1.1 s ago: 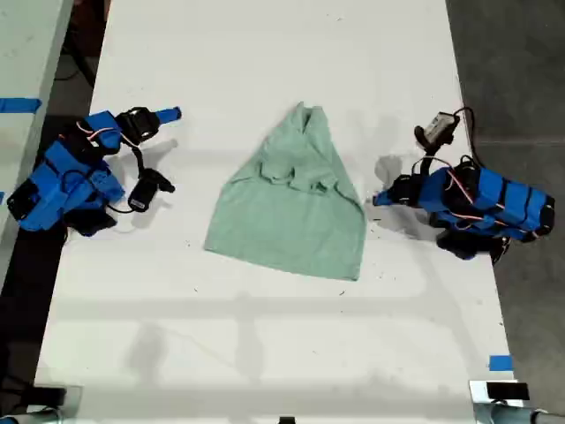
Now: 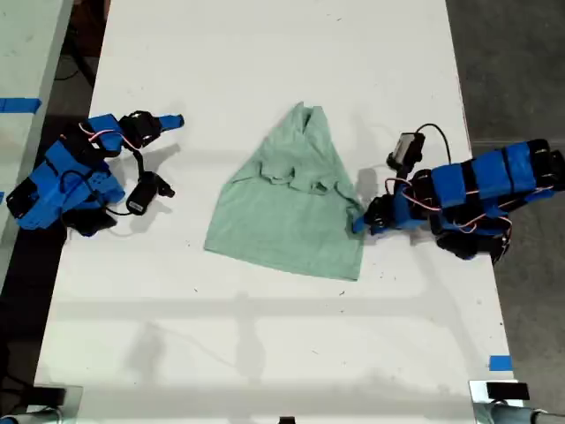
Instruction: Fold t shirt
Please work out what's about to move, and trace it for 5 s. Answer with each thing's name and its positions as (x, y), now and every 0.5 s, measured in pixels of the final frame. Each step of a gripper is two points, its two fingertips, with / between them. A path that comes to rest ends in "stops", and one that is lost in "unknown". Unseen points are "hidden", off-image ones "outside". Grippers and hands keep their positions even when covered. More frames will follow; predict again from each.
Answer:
robot's right gripper: (372, 231)/(360, 228) (363, 240)/(361, 239) (368, 222)/(367, 221) (304, 223)/(303, 223) (325, 206)/(305, 203) (378, 209)/(376, 208) (381, 199)/(377, 198) (381, 197)/(377, 198) stops

